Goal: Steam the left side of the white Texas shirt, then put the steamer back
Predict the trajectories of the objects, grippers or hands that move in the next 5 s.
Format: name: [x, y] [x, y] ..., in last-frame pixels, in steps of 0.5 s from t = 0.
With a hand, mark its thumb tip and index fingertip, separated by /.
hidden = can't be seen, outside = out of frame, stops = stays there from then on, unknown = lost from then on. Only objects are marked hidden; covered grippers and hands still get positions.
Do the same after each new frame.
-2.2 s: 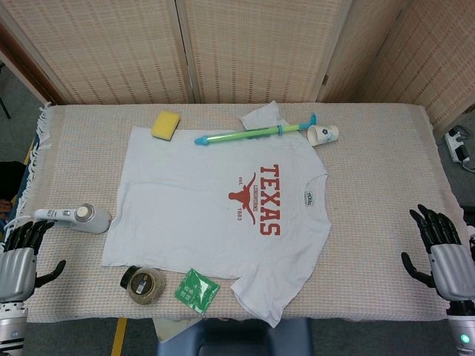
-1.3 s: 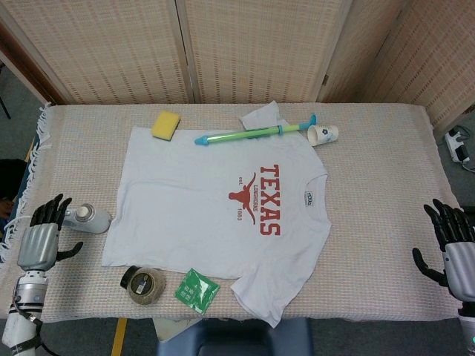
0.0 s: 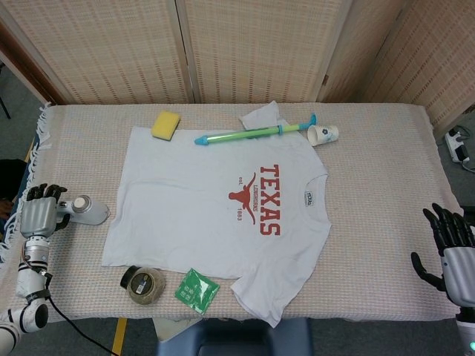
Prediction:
white handheld steamer: [75, 211] [73, 209] [80, 207] [93, 202] [114, 198] [148, 201] [176, 208] [189, 210] [184, 206] [144, 198] [160, 197]
left robot hand: [68, 215]/[66, 189] [62, 211]/[61, 194] [74, 211]/[73, 196] [87, 207]/[86, 192] [107, 203]/[107, 187] [138, 206]/[141, 190] [166, 211]/[169, 196] [182, 212]/[185, 199] [177, 208]/[179, 195] [138, 201]/[138, 187] [153, 199]/[153, 185]
right robot hand: [413, 254]/[424, 210] [414, 254]/[425, 210] [414, 254]/[425, 211] [410, 253]/[420, 210] [394, 255]/[399, 211] [356, 256]/[346, 220] [314, 257]/[293, 234] [292, 262]/[269, 243] stops

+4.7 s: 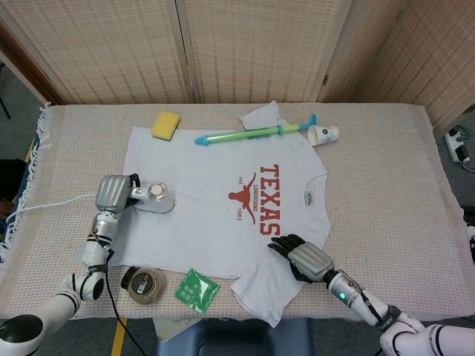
white handheld steamer: [145, 197] [172, 196] [175, 192] [138, 187] [158, 188] [176, 191] [180, 203] [172, 207] [165, 196] [163, 202] [161, 213]
left robot hand: [138, 200]/[139, 186] [165, 198]/[166, 184] [169, 195]/[169, 181] [133, 191]/[130, 177] [151, 191]/[151, 177] [171, 194]/[171, 181] [173, 205]/[176, 192] [163, 209]/[167, 195] [158, 198]/[159, 184] [155, 205]/[157, 191] [151, 215]/[155, 201]

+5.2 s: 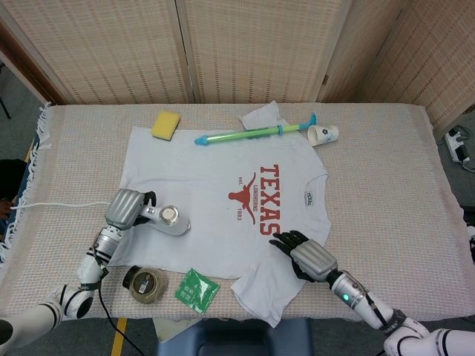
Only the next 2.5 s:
white handheld steamer: [160, 217] [106, 194] [76, 203] [80, 207] stops
left robot hand: [149, 220]/[154, 205] [99, 200]/[96, 185] [70, 209]/[64, 194] [75, 213]/[60, 174] [73, 222]/[55, 179] [59, 237]/[42, 197]
right robot hand: [292, 261]/[269, 241] [309, 245]/[290, 213] [327, 243]/[312, 206] [338, 244]/[325, 206] [357, 242]/[348, 203] [381, 242]/[379, 201]

